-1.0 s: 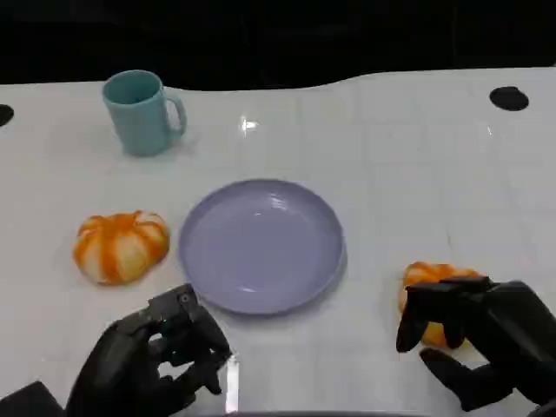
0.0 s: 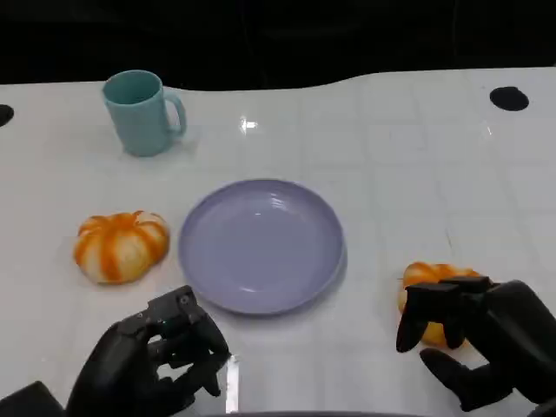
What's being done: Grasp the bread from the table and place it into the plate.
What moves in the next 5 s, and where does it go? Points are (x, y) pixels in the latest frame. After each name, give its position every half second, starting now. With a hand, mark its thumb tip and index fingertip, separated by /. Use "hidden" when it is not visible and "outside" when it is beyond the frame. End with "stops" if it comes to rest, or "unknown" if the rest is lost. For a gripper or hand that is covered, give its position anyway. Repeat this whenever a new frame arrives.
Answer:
orange-striped round bread: (444, 304) (444, 304) (444, 304) (444, 304) (441, 300) (438, 297) (435, 282) (420, 258) (359, 228) (311, 219) (284, 222)
left robot hand: (222, 357)/(217, 394) (222, 356)/(217, 392) (221, 355)/(216, 391) (220, 354)/(215, 389) (220, 354)/(215, 390) (220, 354)/(215, 391) (220, 354)/(215, 391) (220, 355)/(216, 392) (224, 357)/(220, 395) (230, 357)/(224, 395) (235, 357)/(228, 395)
right robot hand: (423, 353)/(402, 348) (432, 359)/(405, 321) (440, 365)/(407, 295) (449, 371)/(409, 268) (439, 353)/(406, 272) (428, 335)/(403, 277) (423, 317)/(403, 270) (410, 295)/(392, 252) (347, 267)/(333, 226) (302, 256)/(282, 212) (284, 254)/(251, 203)

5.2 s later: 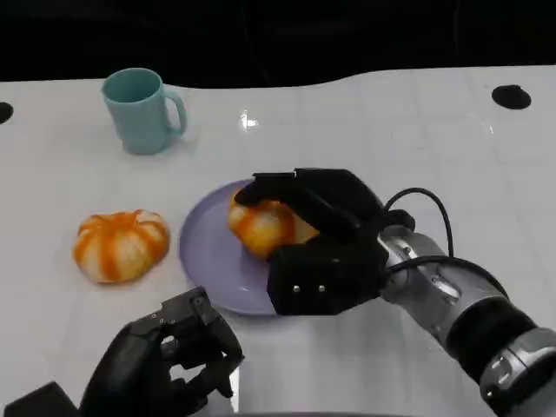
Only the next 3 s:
orange-striped round bread: (273, 223) (255, 241) stops
right robot hand: (277, 254)/(238, 199) (267, 255)/(238, 182) (316, 291)/(283, 207) (360, 326)/(327, 244) (391, 345)/(371, 300) (408, 355)/(394, 336) (418, 365)/(403, 354)

